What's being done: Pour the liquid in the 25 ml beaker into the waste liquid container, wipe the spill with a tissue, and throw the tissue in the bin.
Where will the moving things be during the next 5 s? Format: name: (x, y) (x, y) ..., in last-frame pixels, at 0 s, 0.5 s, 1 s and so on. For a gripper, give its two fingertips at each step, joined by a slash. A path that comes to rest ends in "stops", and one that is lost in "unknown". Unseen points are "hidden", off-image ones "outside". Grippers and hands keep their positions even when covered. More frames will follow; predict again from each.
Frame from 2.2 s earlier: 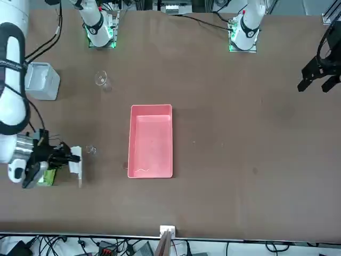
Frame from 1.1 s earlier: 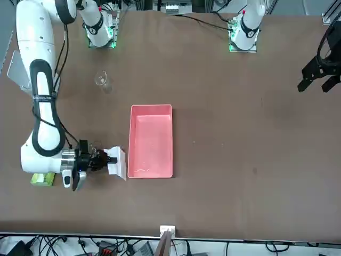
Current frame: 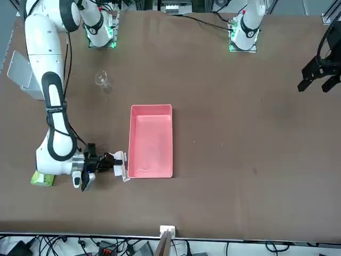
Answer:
left gripper: (123, 162)/(122, 164) (127, 162)/(126, 163) (129, 164)/(128, 165) stops

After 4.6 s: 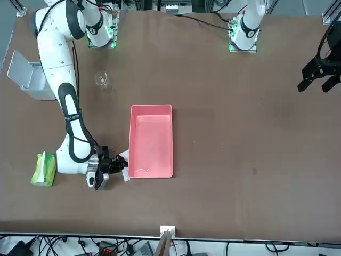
white tissue: (126, 165) (125, 165) (125, 166) (123, 166) (118, 165) (107, 161) (90, 151) (73, 135) (57, 118) (48, 99) (38, 81)
left gripper: (130, 164)/(129, 165) (130, 165)/(129, 166) (129, 166)/(128, 167) (126, 166)/(125, 167) (115, 162)/(115, 164) (102, 154)/(101, 155) (87, 142)/(86, 144) (70, 125)/(70, 127) (55, 106)/(54, 108) (45, 88)/(44, 90) (34, 69)/(34, 71)

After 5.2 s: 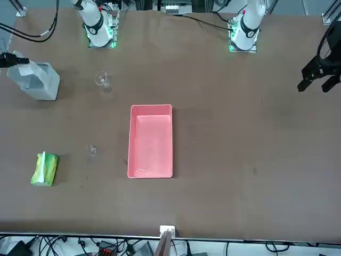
white tissue: (34, 71) (33, 62) (32, 59) (34, 66) (40, 78) hidden hidden hidden hidden hidden hidden
left gripper: (29, 60)/(29, 62) (26, 49)/(26, 51) (25, 47)/(25, 49) (26, 49)/(26, 51) (26, 51)/(26, 53) (25, 55)/(23, 58) (23, 71)/(15, 77) (24, 82)/(15, 91) (29, 88)/(17, 97) (29, 82)/(12, 89) (34, 84)/(14, 87)

